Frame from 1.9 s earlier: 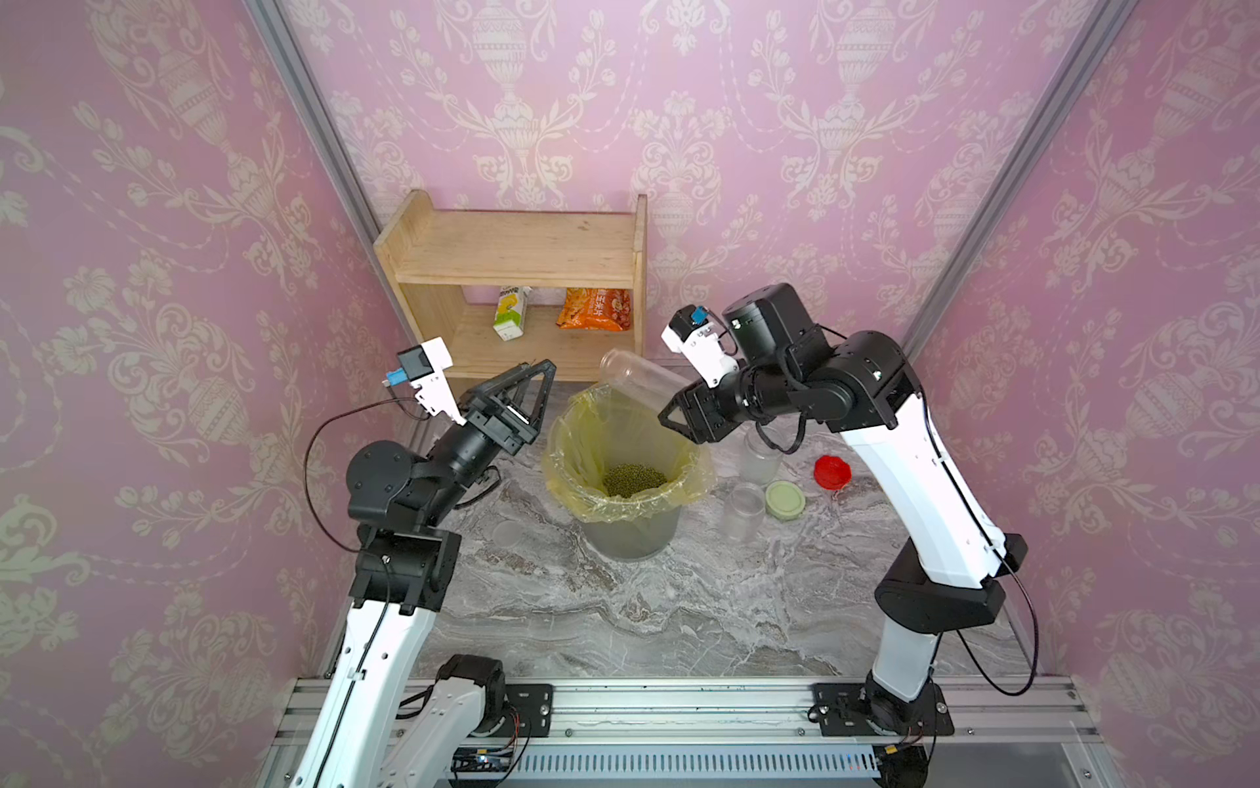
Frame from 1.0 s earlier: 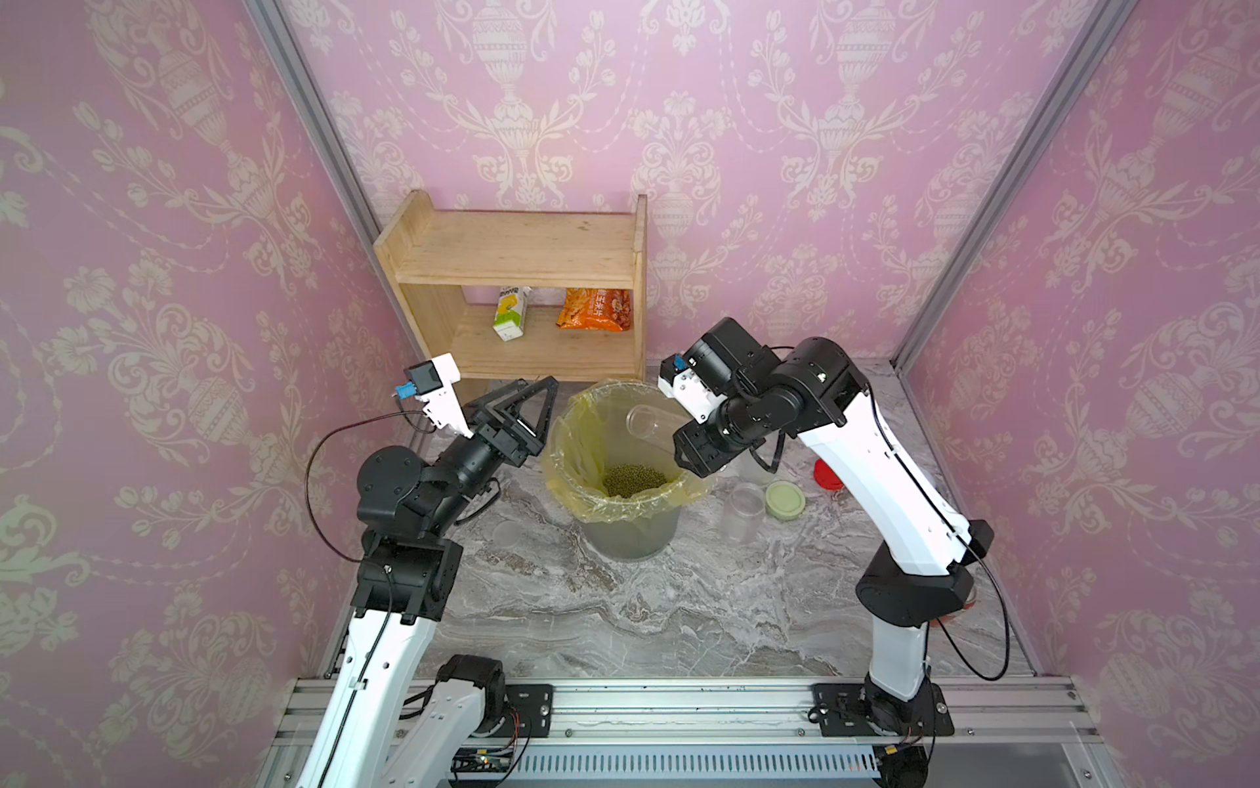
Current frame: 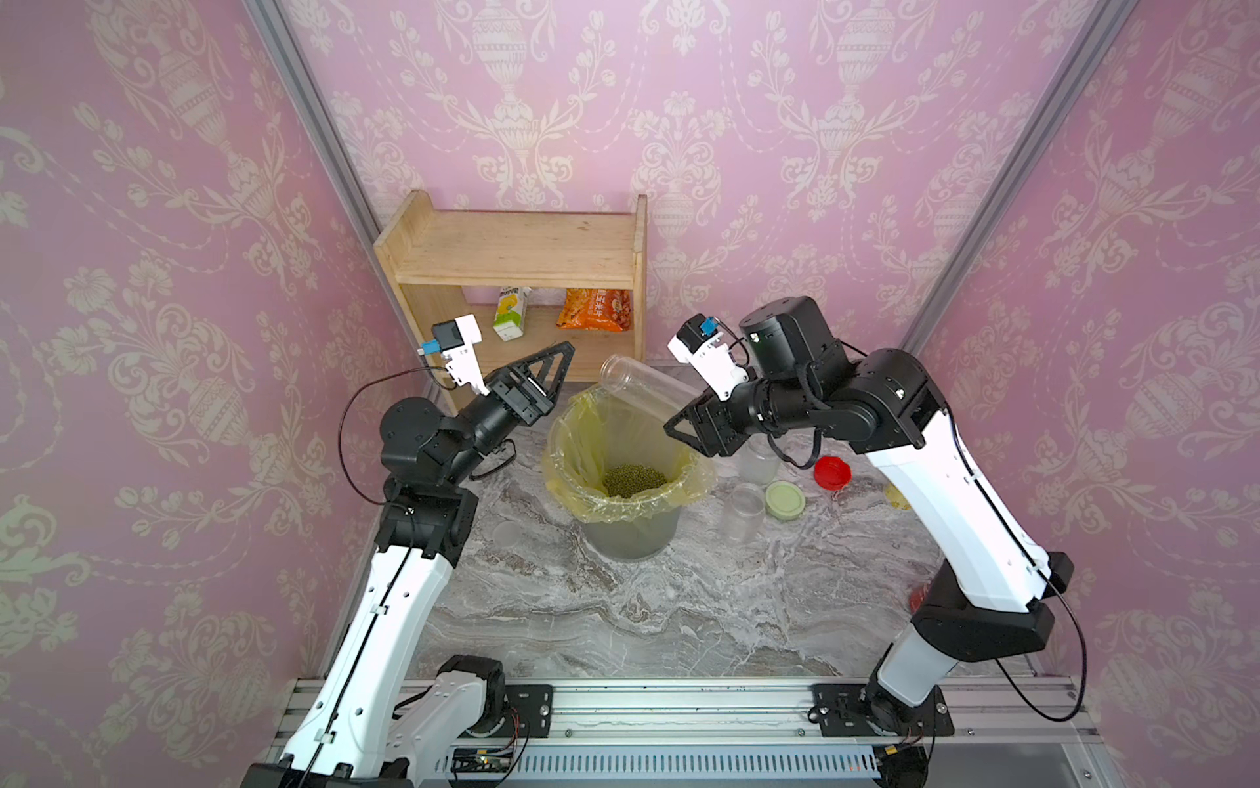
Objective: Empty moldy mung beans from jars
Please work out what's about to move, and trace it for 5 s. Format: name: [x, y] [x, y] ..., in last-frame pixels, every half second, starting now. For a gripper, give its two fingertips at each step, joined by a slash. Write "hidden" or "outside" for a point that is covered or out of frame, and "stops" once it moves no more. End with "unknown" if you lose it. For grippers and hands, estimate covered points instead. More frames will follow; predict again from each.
clear plastic jar: [652, 392] [653, 382] [654, 382] [653, 389] [651, 384] [649, 380] [648, 379] [648, 380] [592, 390] [529, 404] [463, 438]
robot's left gripper: [551, 355]/[571, 348] [602, 349]/[614, 344] [616, 352]/[629, 347] [622, 348]/[631, 343] [622, 340]/[630, 336] [625, 336]/[632, 332] [627, 338]/[633, 334] [622, 343]/[629, 340] [581, 328]/[592, 325] [495, 356]/[527, 362] [435, 420]/[475, 419]
robot's right gripper: [667, 428]/[690, 409] [661, 421]/[682, 400] [653, 426]/[672, 403] [653, 421]/[673, 397] [652, 419]/[674, 392] [651, 417]/[677, 389] [653, 420]/[676, 393] [651, 420]/[694, 379] [670, 434]/[711, 391] [710, 431]/[756, 391] [716, 426]/[761, 393]

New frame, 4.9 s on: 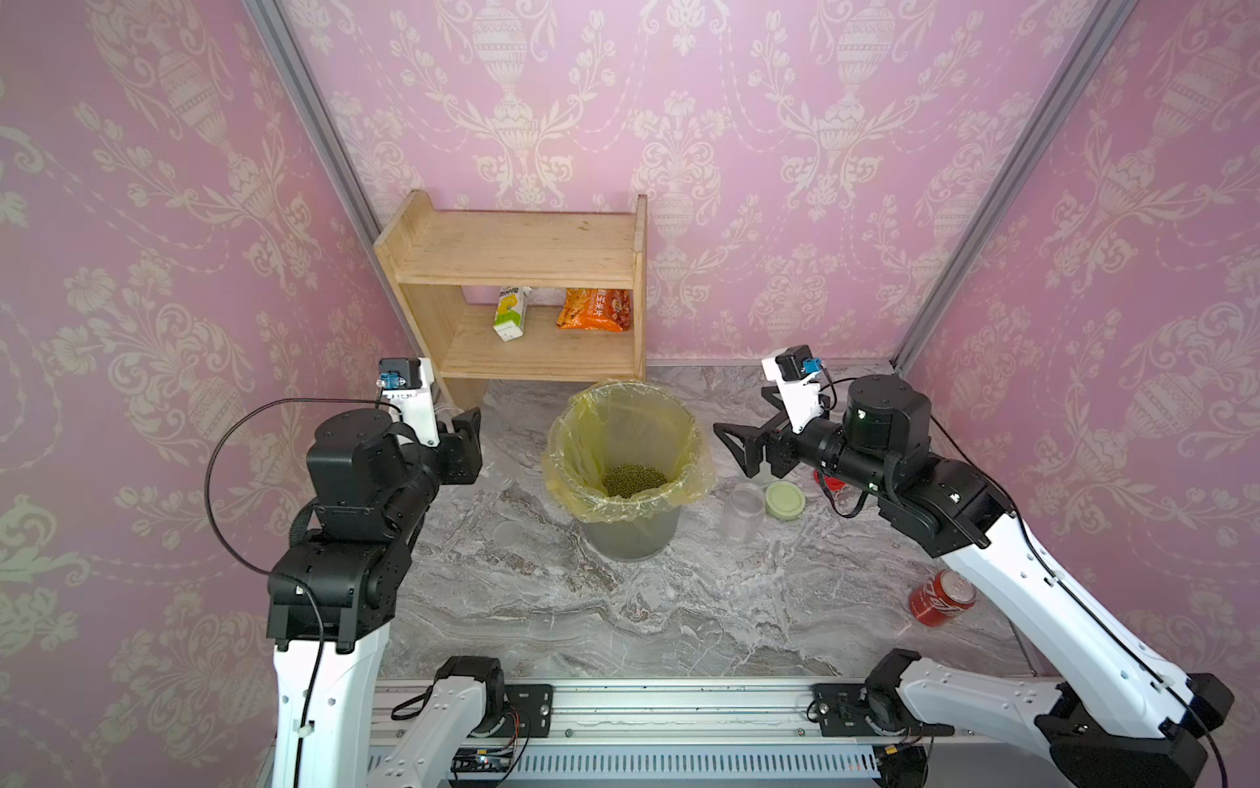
clear plastic jar: [457, 429] [490, 473] [495, 455] [504, 448] [509, 445] stops
robot's left gripper: [439, 413]/[479, 412] [468, 473]/[501, 469] [469, 454]/[499, 446] [479, 452]/[507, 444] [482, 447]/[509, 439] [484, 443]/[513, 436] [485, 438]/[516, 432] [483, 438]/[522, 432] [476, 439]/[527, 431] [472, 434]/[525, 425] [423, 445]/[483, 426]
robot's right gripper: [715, 426]/[760, 392] [718, 439]/[762, 408] [722, 464]/[765, 436] [740, 462]/[784, 435] [742, 462]/[787, 437] [745, 460]/[791, 437] [747, 459]/[793, 437] stops

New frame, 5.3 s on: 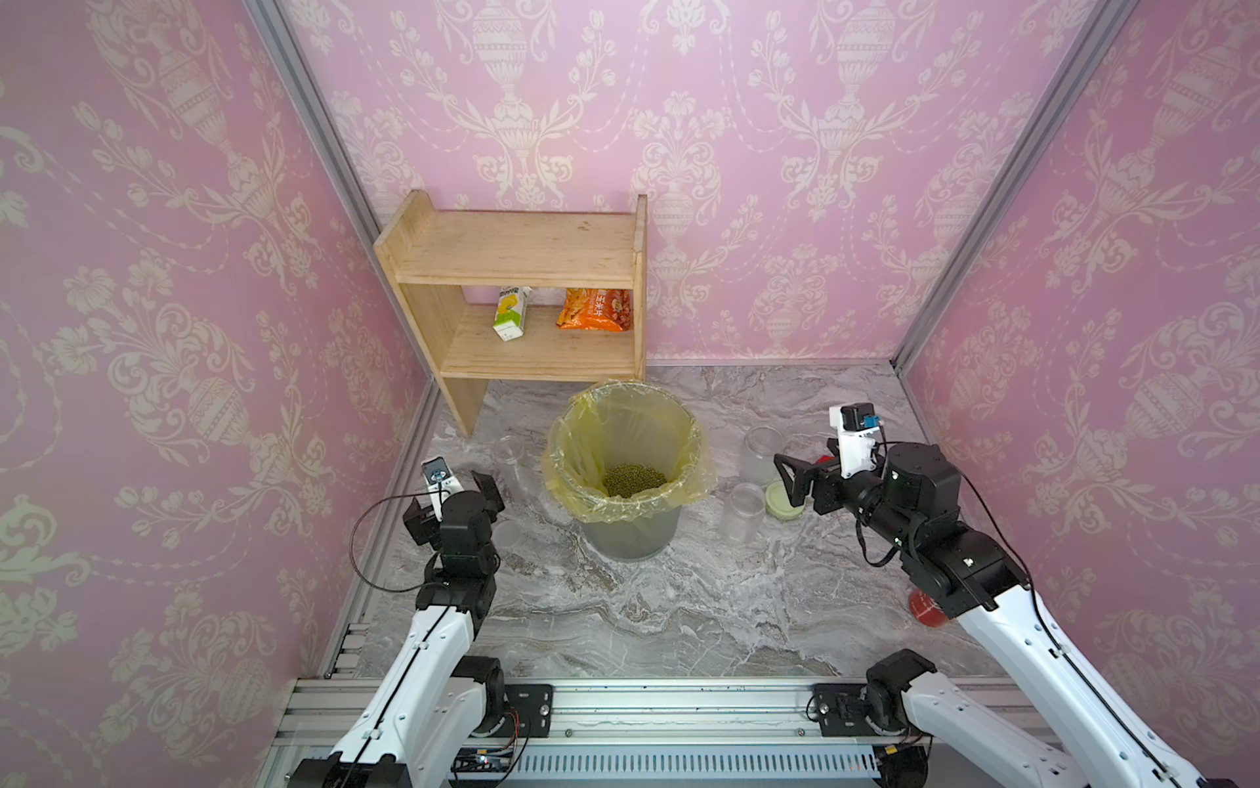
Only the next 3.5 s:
robot's left gripper: [417, 497]/[472, 473] [435, 510]/[488, 489] [450, 505]/[502, 490] [462, 496]/[513, 485] [469, 488]/[519, 479] [471, 487]/[521, 478] [473, 480]/[522, 471] [482, 478]/[532, 475]
robot's right gripper: [774, 457]/[824, 442] [820, 465]/[878, 468] [841, 467]/[896, 479] [824, 469]/[876, 478] [815, 464]/[865, 471] [808, 461]/[858, 466] [797, 471]/[844, 470] [795, 470]/[842, 469]

